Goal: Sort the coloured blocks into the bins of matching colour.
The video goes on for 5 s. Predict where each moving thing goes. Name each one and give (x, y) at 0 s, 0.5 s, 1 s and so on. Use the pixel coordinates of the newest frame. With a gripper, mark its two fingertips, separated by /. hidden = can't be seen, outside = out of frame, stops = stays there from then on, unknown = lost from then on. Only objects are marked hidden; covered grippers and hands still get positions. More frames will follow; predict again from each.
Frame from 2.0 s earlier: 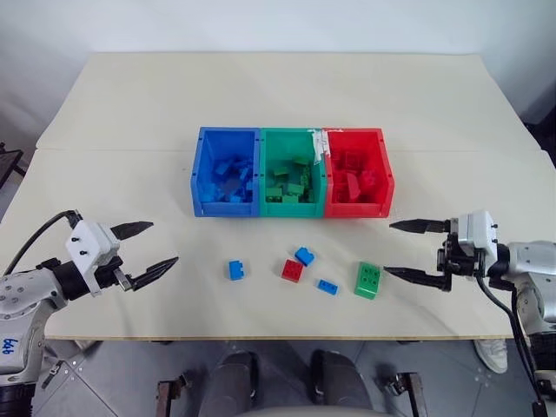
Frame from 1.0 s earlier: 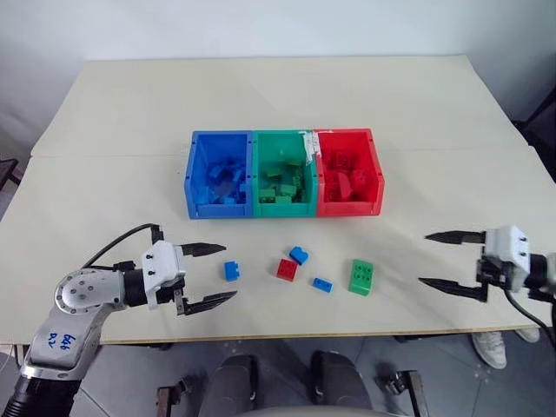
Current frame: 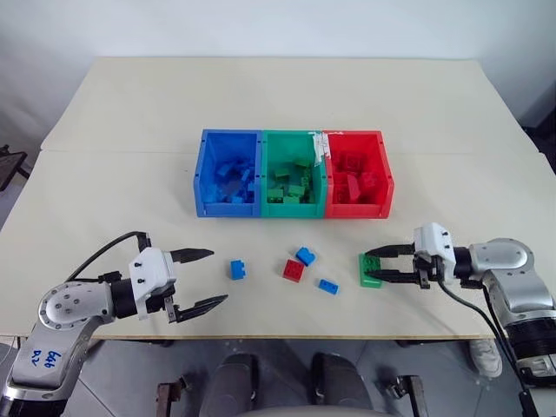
large green block: (370, 270) (371, 271) (368, 268) (368, 242) (295, 166) (287, 170) (278, 172) (275, 172) (278, 173) hidden hidden
blue square block: (305, 256) (305, 258) (302, 258) (299, 257) (298, 258) (301, 259) (295, 257) (294, 257) (291, 250) (263, 207) (236, 165)
small flat blue block: (328, 287) (328, 288) (326, 288) (323, 288) (322, 288) (325, 289) (320, 287) stops
red square block: (294, 270) (293, 273) (290, 273) (288, 273) (287, 274) (290, 274) (284, 272) (282, 272) (283, 273) (279, 272) (275, 272)
blue square block: (237, 269) (237, 272) (234, 273) (231, 274) (228, 275) (231, 275) (227, 274) (226, 275) (227, 276) (225, 277) (222, 278)
left gripper: (215, 252)/(228, 295) (215, 251)/(228, 294) (215, 250)/(228, 293) (211, 248)/(226, 290) (208, 251)/(225, 293) (206, 250)/(223, 291) (202, 244)/(218, 285) (200, 253)/(218, 293) (201, 265)/(222, 305) (192, 259)/(215, 297) (183, 254)/(207, 288)
right gripper: (364, 253)/(365, 273) (373, 244)/(364, 279) (368, 251)/(349, 276) (364, 225)/(353, 256) (293, 150)/(278, 182) (351, 179)/(341, 219) (412, 211)/(402, 249) (355, 226)/(354, 264) (288, 233)/(293, 268) (258, 193)/(258, 222) (229, 154)/(223, 177)

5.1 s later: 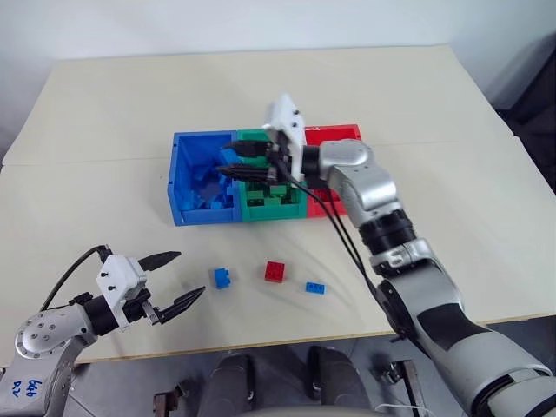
blue square block: (230, 156) (217, 162) (215, 173) (215, 173) (217, 173) (217, 173) (212, 173) stops
small flat blue block: (315, 288) (317, 288) (317, 288) (316, 285) (317, 284) (318, 282) (309, 248) (258, 218) (206, 188) stops
left gripper: (182, 253)/(206, 287) (186, 248)/(211, 282) (196, 243)/(219, 279) (204, 241)/(223, 279) (204, 243)/(222, 282) (211, 254)/(226, 296) (192, 242)/(214, 282) (179, 240)/(205, 276) (166, 238)/(197, 269) (225, 230)/(238, 277) (211, 235)/(224, 281)
right gripper: (223, 146)/(215, 168) (265, 159)/(257, 189) (340, 187)/(331, 226) (417, 232)/(407, 273) (362, 252)/(360, 292) (314, 268)/(312, 297) (305, 241)/(302, 254) (278, 203)/(275, 232) (251, 166)/(248, 210) (385, 213)/(378, 254) (343, 222)/(344, 266)

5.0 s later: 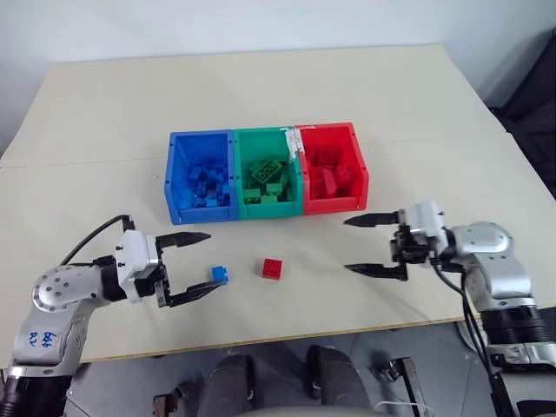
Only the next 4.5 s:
large green block: (267, 171) (271, 170) (268, 170) (269, 170) (271, 170) (274, 170) (275, 170) stops
blue square block: (209, 174) (213, 173) (211, 174) (211, 174) (213, 173) (216, 172) (217, 172) stops
small flat blue block: (202, 189) (206, 188) (204, 188) (203, 188) (205, 187) (208, 187) (209, 187) stops
red square block: (272, 268) (276, 265) (291, 230) (338, 148) (341, 152) (344, 156) (345, 157) stops
blue square block: (220, 275) (223, 275) (221, 276) (221, 276) (223, 275) (225, 274) (225, 274) (225, 274) (218, 228) (209, 170)
left gripper: (211, 235)/(224, 281) (186, 247)/(204, 288) (194, 240)/(214, 281) (206, 227)/(226, 269) (178, 235)/(200, 274) (151, 243)/(174, 280) (174, 250)/(192, 283) (217, 259)/(228, 285) (217, 212)/(231, 230) (203, 151)/(226, 175)
right gripper: (343, 222)/(344, 266) (277, 245)/(277, 279) (293, 220)/(289, 240) (345, 146)/(333, 166) (356, 175)/(349, 206) (366, 205)/(366, 246) (354, 224)/(358, 271) (334, 241)/(342, 294) (331, 239)/(336, 290) (331, 232)/(334, 282)

